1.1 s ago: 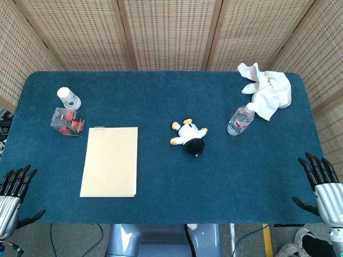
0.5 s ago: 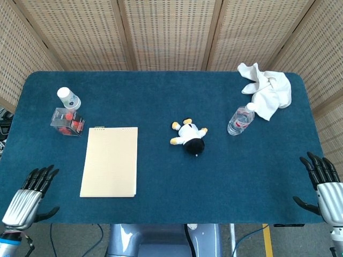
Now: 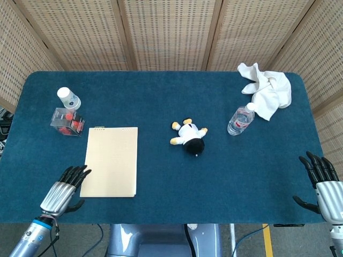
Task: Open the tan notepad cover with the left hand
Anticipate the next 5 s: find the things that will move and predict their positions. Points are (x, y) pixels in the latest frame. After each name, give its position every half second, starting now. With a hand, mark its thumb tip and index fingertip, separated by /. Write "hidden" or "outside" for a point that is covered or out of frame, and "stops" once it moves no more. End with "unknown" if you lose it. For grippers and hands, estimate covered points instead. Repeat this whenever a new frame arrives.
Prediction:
tan notepad: (110, 162) (110, 162) (110, 162) (110, 161) (111, 160) (112, 157) (112, 156) (112, 156) (113, 158) (118, 171) (122, 188)
left robot hand: (84, 200)/(91, 170) (95, 201)/(104, 173) (100, 199)/(108, 172) (100, 196)/(107, 169) (99, 193)/(106, 167) (98, 188)/(106, 161) (94, 179)/(104, 145) (95, 180)/(104, 153) (97, 180)/(105, 165) (100, 189)/(105, 182) (100, 193)/(107, 187)

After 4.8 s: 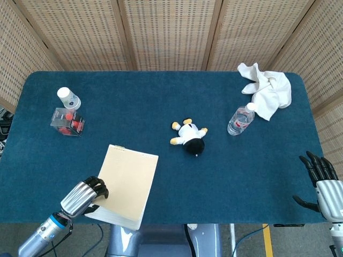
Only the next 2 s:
tan notepad: (122, 187) (123, 189) (125, 183) (129, 166) (132, 163)
left robot hand: (99, 205)/(107, 198) (102, 174)/(107, 170) (109, 139)/(113, 136) (119, 125)/(120, 99) (113, 123)/(107, 83)

